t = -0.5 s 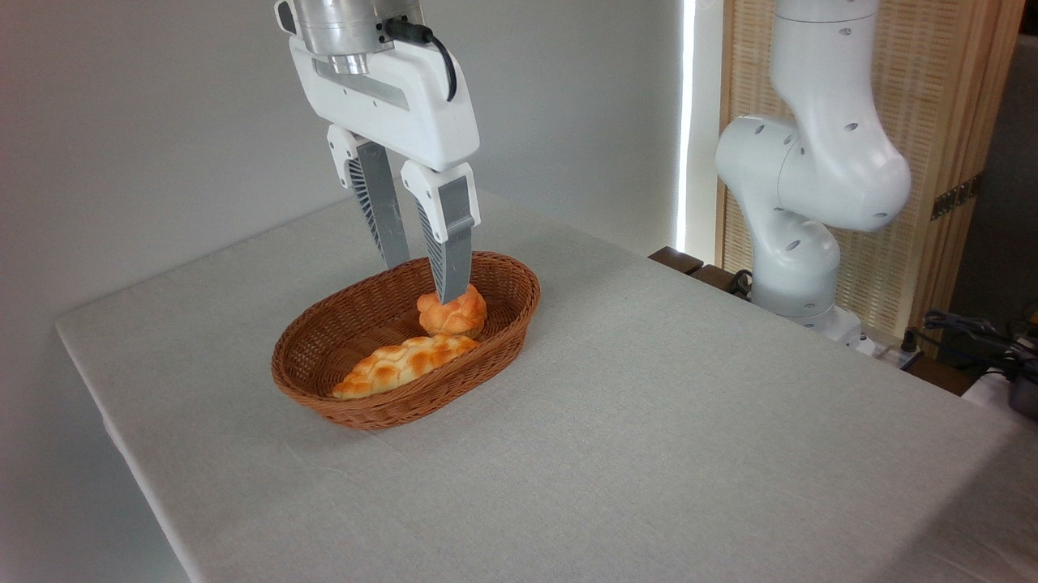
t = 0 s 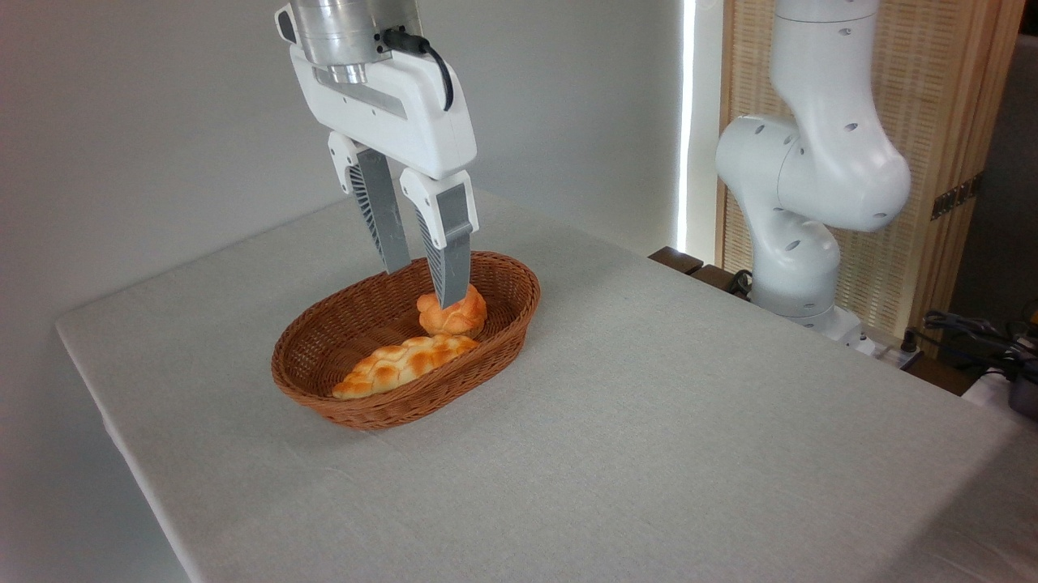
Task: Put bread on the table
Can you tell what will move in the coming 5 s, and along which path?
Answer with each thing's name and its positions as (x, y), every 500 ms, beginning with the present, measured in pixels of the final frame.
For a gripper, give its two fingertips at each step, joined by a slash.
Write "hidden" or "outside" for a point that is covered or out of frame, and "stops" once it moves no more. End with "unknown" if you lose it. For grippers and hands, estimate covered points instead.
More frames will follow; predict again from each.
round knotted bread roll: (452, 313) (452, 313) (452, 313) (456, 314) (452, 304) (449, 317) (442, 398) (423, 466) (431, 492) (438, 508) (438, 508)
robot gripper: (449, 304)/(399, 272) (462, 319)/(425, 288) (475, 334)/(451, 304) (472, 328)/(457, 310) (464, 310)/(452, 297) (460, 314)/(444, 300) (455, 391)/(436, 373) (438, 458)/(415, 438) (444, 462)/(414, 436) (443, 385)/(395, 346) (453, 281)/(400, 244)

